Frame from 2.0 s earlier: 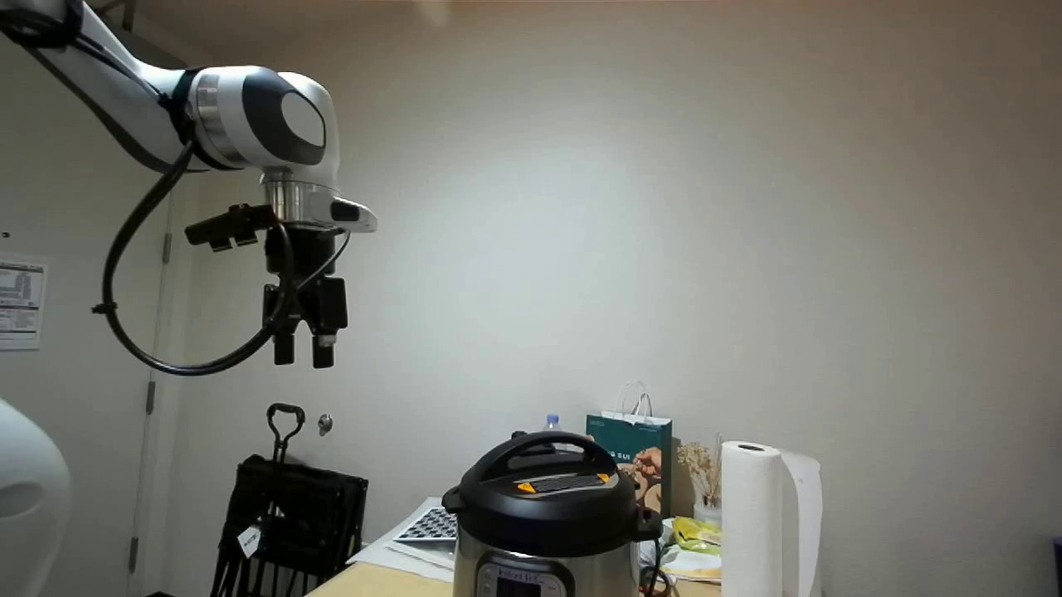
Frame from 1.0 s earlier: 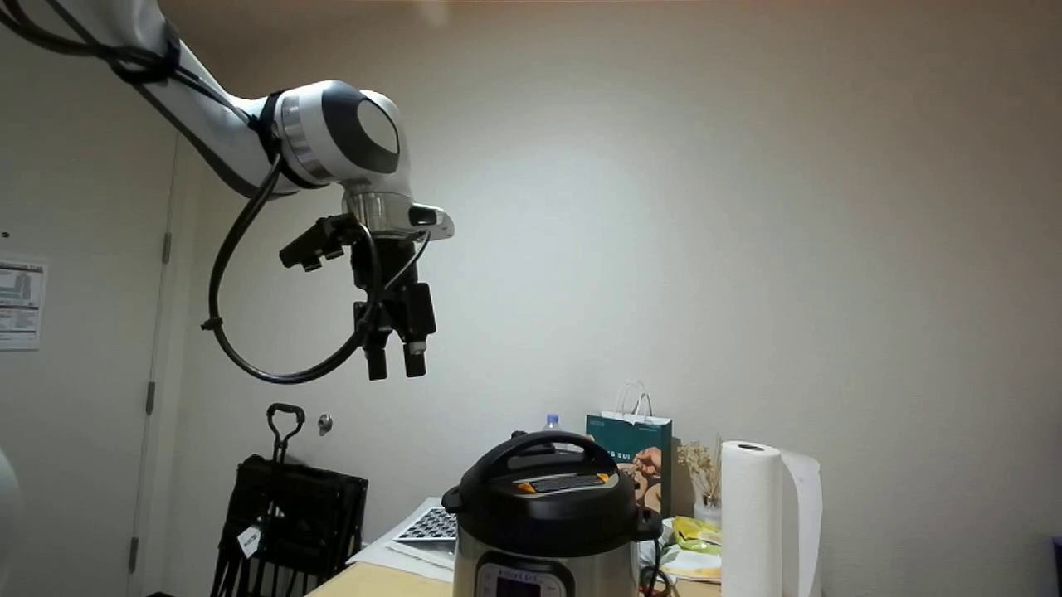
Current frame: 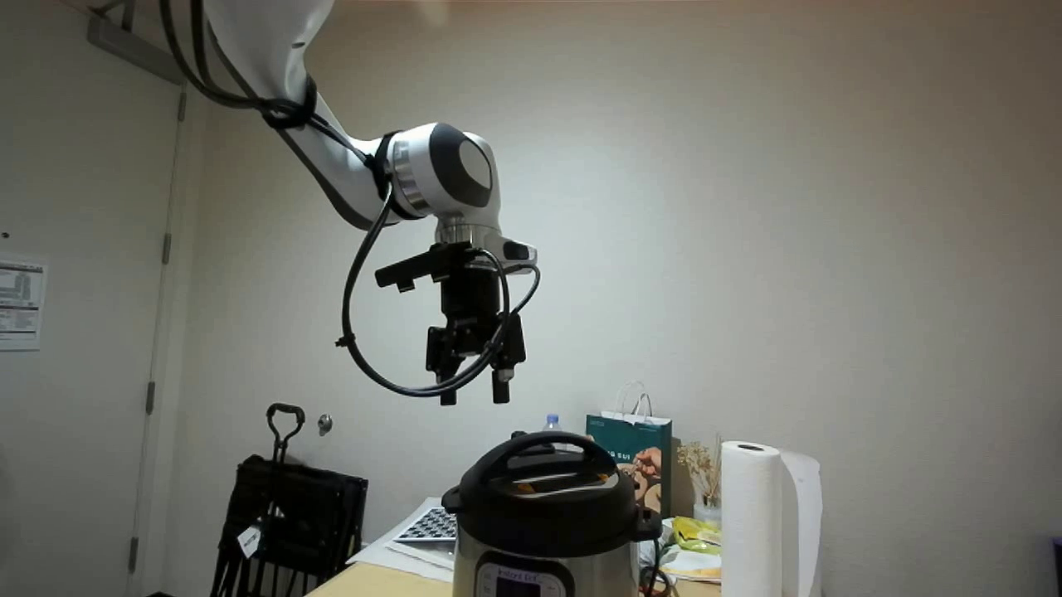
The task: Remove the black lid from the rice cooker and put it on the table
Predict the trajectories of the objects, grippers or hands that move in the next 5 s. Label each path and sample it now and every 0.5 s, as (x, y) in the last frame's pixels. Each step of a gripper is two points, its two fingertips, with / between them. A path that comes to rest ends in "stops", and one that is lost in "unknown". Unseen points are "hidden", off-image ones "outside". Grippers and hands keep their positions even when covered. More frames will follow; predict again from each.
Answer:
gripper: (500, 403)/(452, 405) (485, 417)/(448, 408) (497, 421)/(463, 411) (538, 442)/(509, 431) (555, 448)/(526, 438) (548, 468)/(527, 460) (544, 467)/(530, 461) (550, 464)/(532, 459) (560, 456)/(529, 448) (556, 465)/(539, 459) (557, 464)/(543, 460)

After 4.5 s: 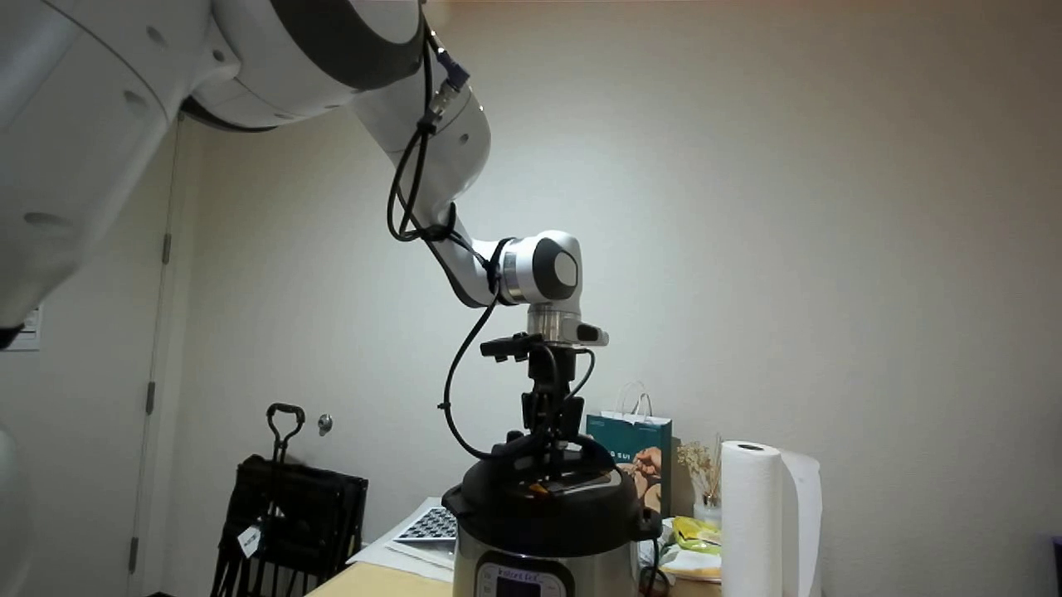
black cooker lid: (548, 491) (548, 491) (551, 489) (551, 489) (551, 489) (552, 489) (555, 490) (560, 492) (566, 491) (574, 465) (573, 448)
gripper: (557, 465)/(540, 460) (558, 464)/(543, 460) (572, 456)/(555, 452) (571, 459)/(552, 454) (565, 460)/(556, 457) (559, 465)/(557, 464) (555, 467)/(553, 466) (559, 468)/(558, 467) (562, 470)/(561, 468) (572, 439)/(571, 438) (575, 422)/(574, 422)

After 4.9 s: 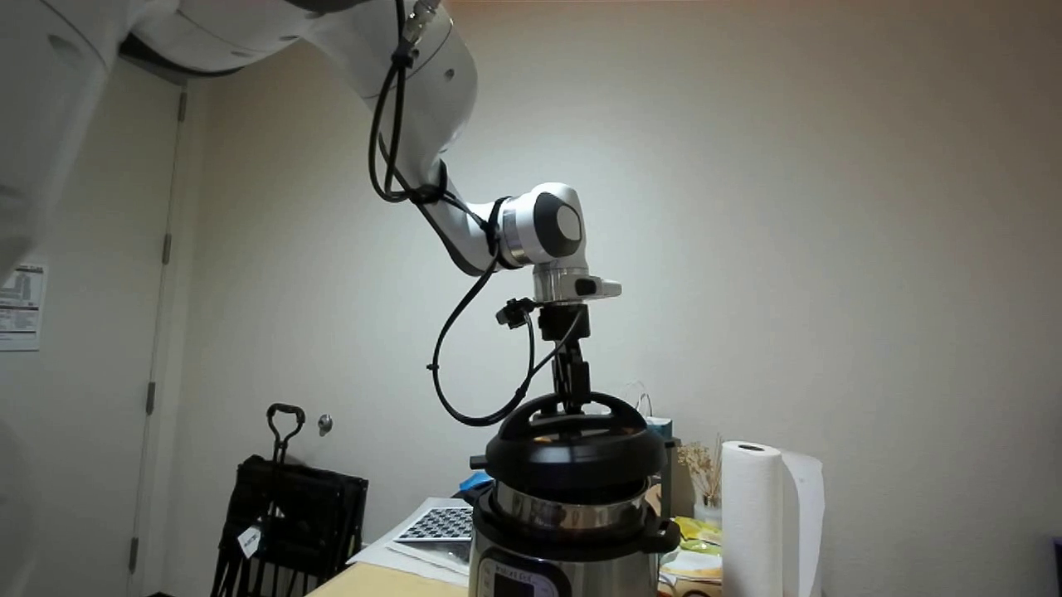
black cooker lid: (574, 448) (564, 450) (547, 437) (541, 436) (558, 451) (583, 468) (593, 455) (606, 445) (664, 482) (721, 518) hidden
gripper: (575, 423)/(574, 422) (563, 428)/(563, 427) (536, 423)/(535, 421) (537, 413)/(536, 412) (541, 436)/(540, 434) (581, 437)/(581, 435) (595, 411)/(595, 409) (602, 423)/(602, 421) (654, 462)/(655, 459) (726, 494)/(727, 491) (723, 506)/(724, 502)

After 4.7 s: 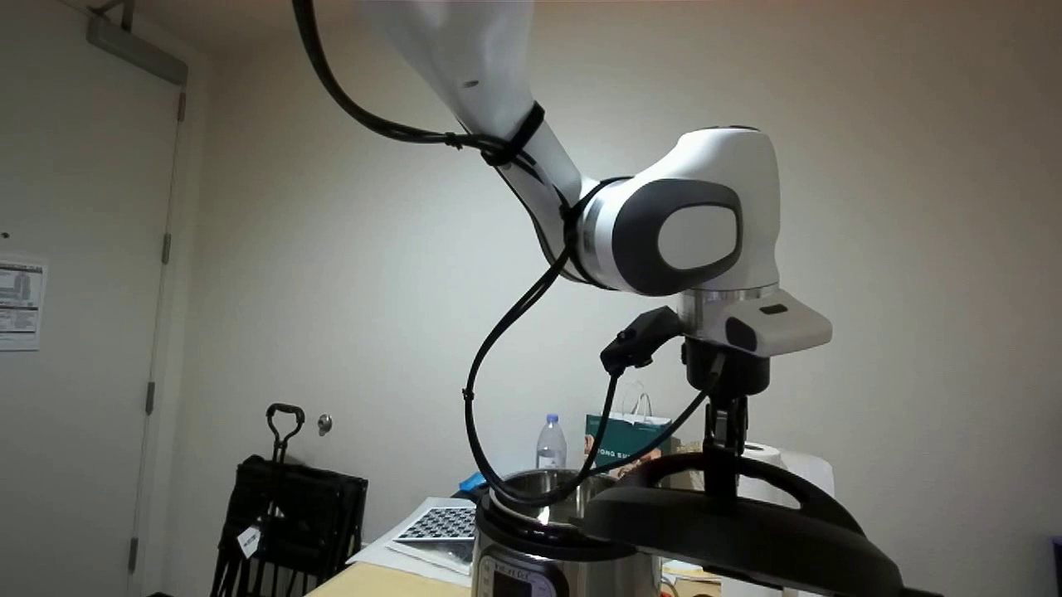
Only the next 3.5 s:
gripper: (727, 497)/(728, 493) (724, 542)/(725, 538) outside outside outside outside outside outside

